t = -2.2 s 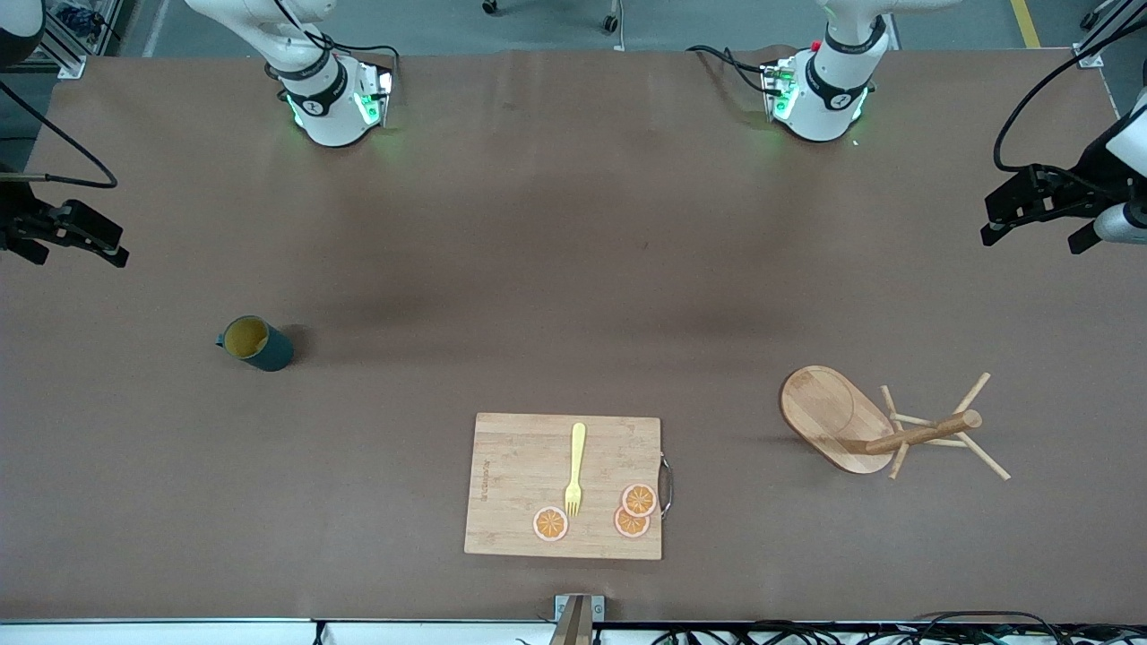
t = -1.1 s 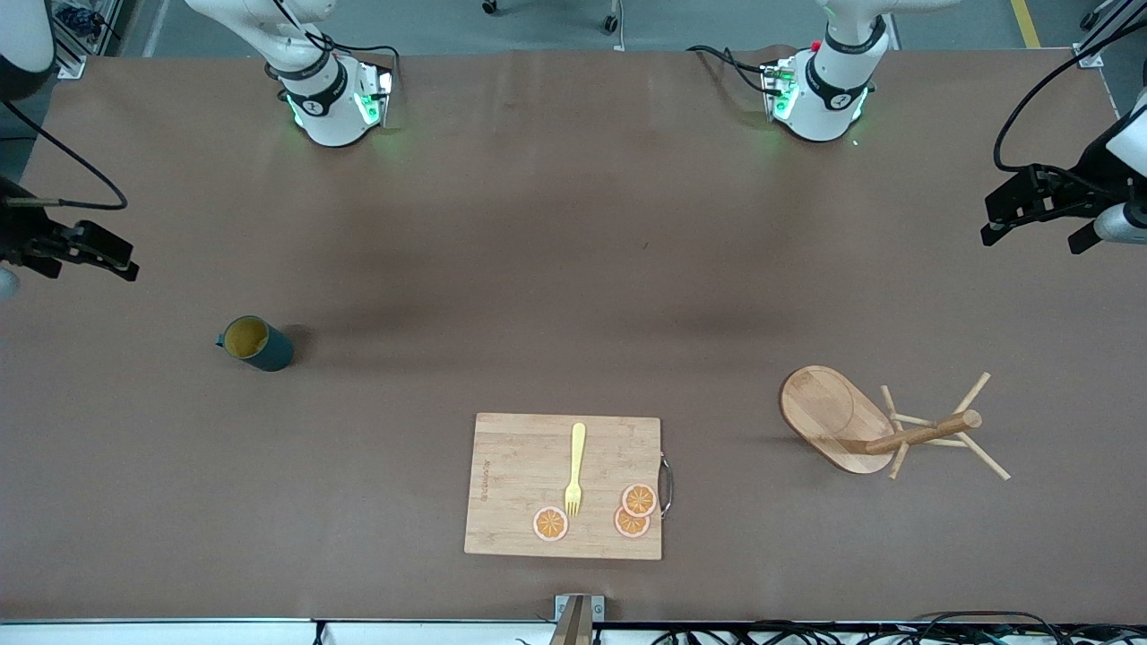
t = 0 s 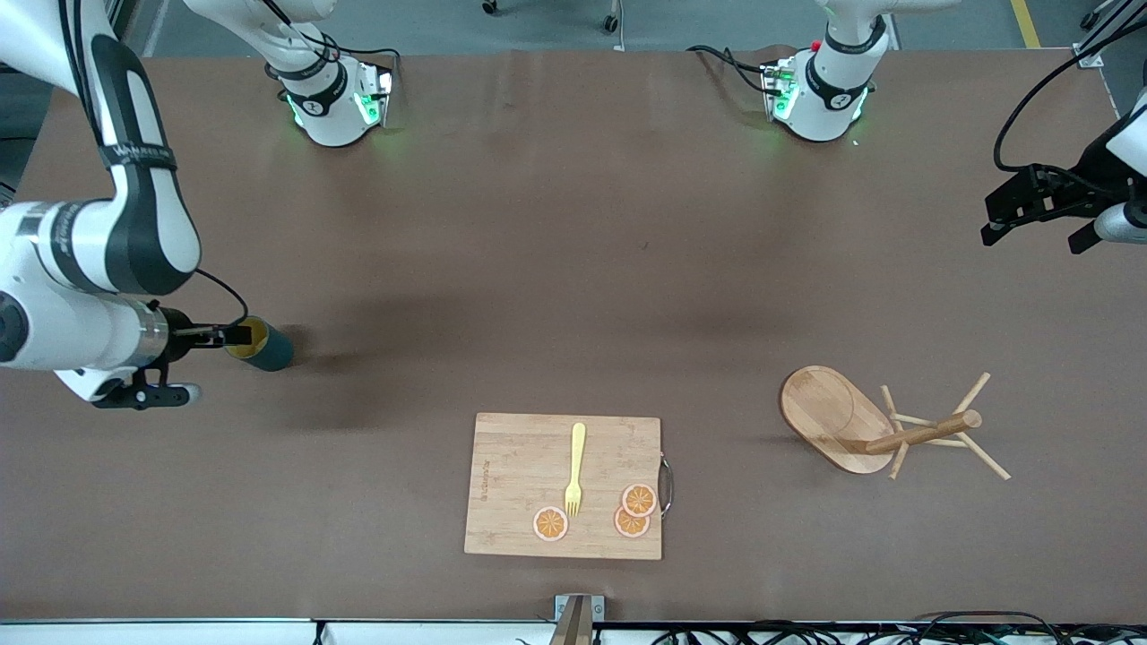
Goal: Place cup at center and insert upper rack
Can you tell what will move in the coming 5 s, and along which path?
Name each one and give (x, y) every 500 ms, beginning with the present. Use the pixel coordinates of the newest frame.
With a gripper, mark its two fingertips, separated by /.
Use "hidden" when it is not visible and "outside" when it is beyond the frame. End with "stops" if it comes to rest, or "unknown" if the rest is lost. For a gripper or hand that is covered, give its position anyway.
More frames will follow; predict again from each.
teal mug: (256, 342) (256, 342) (256, 342) (256, 342) (259, 344) (325, 340) (396, 333) hidden hidden hidden hidden
robot's left gripper: (987, 240)/(1068, 247) (987, 240)/(1068, 247) (987, 240)/(1068, 247) (987, 240)/(1068, 247) (987, 240)/(1068, 247) (987, 240)/(1068, 247) (987, 240)/(1068, 247) (989, 242)/(1070, 249) (937, 235)/(1017, 248) (833, 217)/(910, 231) (757, 197)/(832, 208)
robot's right gripper: (191, 338)/(246, 337) (225, 343)/(274, 341) (235, 337)/(283, 336) (249, 338)/(283, 337) (271, 338)/(275, 338) (296, 336)/(299, 336) (423, 314)/(425, 314) (553, 285)/(555, 285) (610, 270)/(613, 271) (629, 271)/(632, 271) (624, 270)/(652, 275)

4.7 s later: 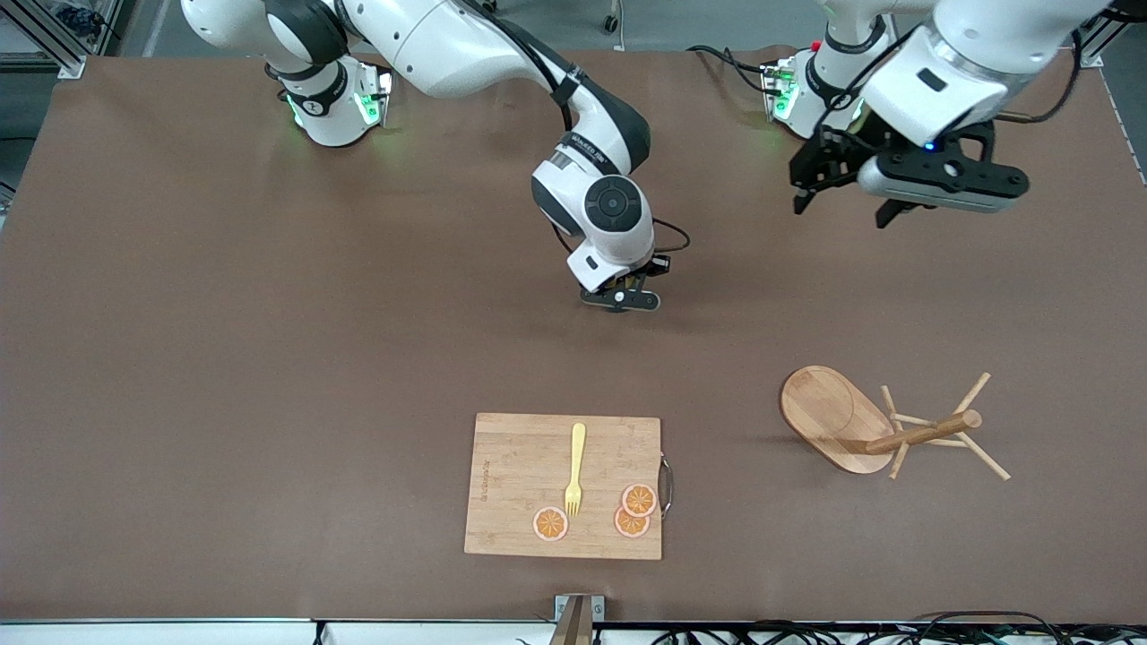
robot's left gripper: (799, 210)/(875, 222) (734, 187)/(809, 198) (675, 162)/(750, 174) (595, 131)/(667, 140) (520, 144)/(582, 141) (497, 191)/(548, 179) (519, 249)/(563, 232) (527, 269)/(569, 252) (536, 284)/(579, 268) stops
robot's right gripper: (629, 272)/(637, 272) (613, 271)/(654, 279) (455, 331)/(510, 351) (202, 366)/(262, 379) (45, 323)/(116, 332) (18, 305)/(92, 311) (49, 278)/(119, 282) (56, 268)/(126, 271) stops

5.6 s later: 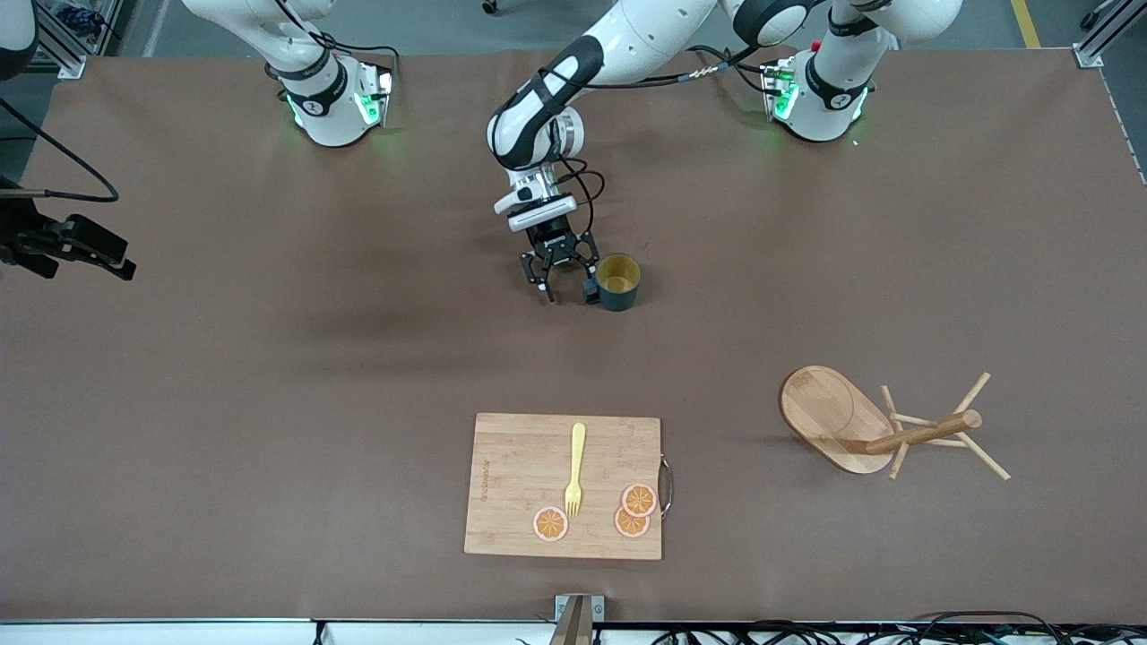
teal mug: (613, 283) (613, 283) (613, 283) (606, 293) (606, 290) (620, 290) (666, 304) (692, 323) (759, 354) (823, 378) (846, 387)
robot's left gripper: (555, 301)/(592, 288) (558, 306)/(588, 295) (564, 311)/(593, 301) (583, 316)/(585, 315) (579, 311)/(581, 310) (581, 309)/(583, 308) (619, 330)/(621, 328) (667, 368)/(667, 366) (747, 405)/(747, 401) (821, 427)/(820, 424) (846, 436)/(845, 433)

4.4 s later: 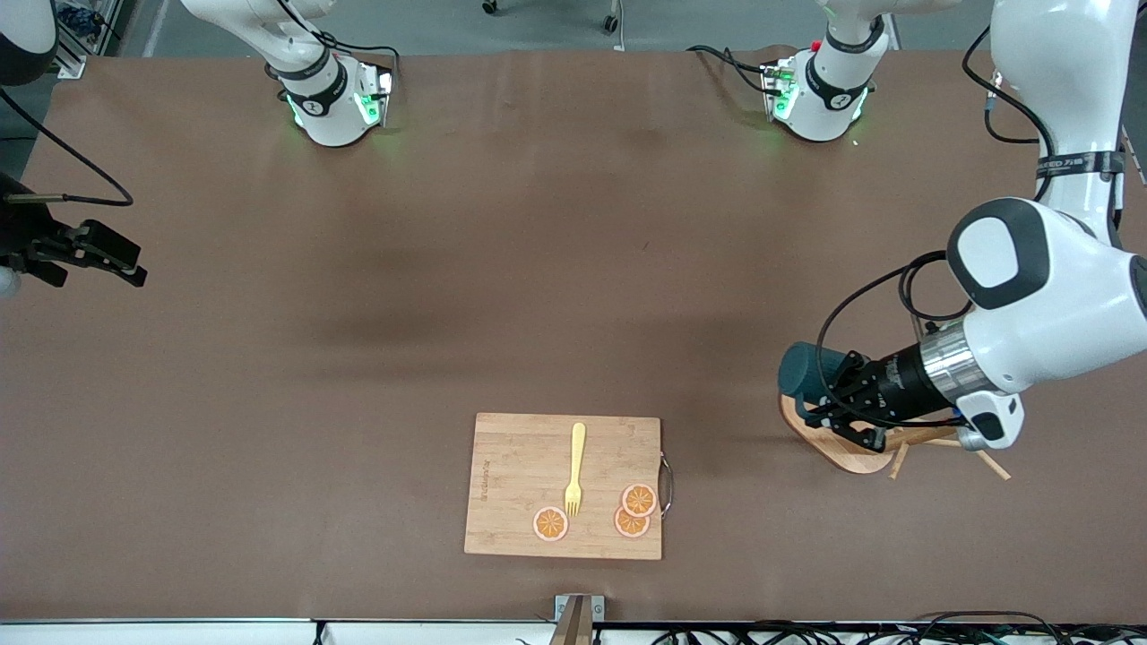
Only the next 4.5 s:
teal mug: (817, 376) (841, 385) (864, 394) (878, 403) (884, 412) (890, 421) stops
robot's left gripper: (809, 424)/(808, 421) (843, 435)/(842, 431) (860, 442)/(859, 439) (892, 453)/(891, 448) (910, 473)/(901, 442) (964, 475)/(941, 412) (1006, 393)/(1000, 334) (1033, 288)/(1069, 254) (1014, 267)/(1089, 265) (1025, 263)/(1107, 266)

